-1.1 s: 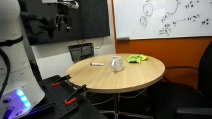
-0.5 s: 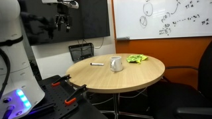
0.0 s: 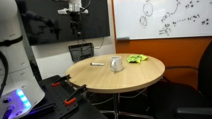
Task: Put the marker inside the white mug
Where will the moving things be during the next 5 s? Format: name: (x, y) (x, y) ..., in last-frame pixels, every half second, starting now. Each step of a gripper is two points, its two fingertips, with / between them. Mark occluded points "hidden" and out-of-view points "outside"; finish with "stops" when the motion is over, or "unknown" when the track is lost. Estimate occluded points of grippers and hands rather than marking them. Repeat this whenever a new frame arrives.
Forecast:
white marker with black cap: (97, 64) (97, 64) (97, 64) (97, 64) (97, 64) (97, 64) (97, 64) (101, 58) (105, 52) (109, 46) (113, 43)
gripper: (79, 37)/(74, 35) (88, 47)/(87, 44) (91, 55)/(93, 51) (94, 59)/(98, 56) (94, 62)/(98, 59) (97, 64)/(98, 63) (97, 65)/(98, 64) (101, 58)/(102, 58) (105, 50)/(106, 50) (108, 46)/(110, 46) (112, 44)/(114, 43)

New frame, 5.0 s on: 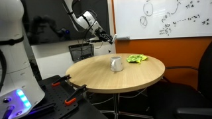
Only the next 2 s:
white marker with black cap: (113, 43) (117, 47) (116, 56) (116, 59) (117, 62)
gripper: (112, 44)/(114, 43) (117, 47)/(118, 47) (115, 53)/(117, 53) (111, 53)/(117, 53) (106, 49)/(112, 48)

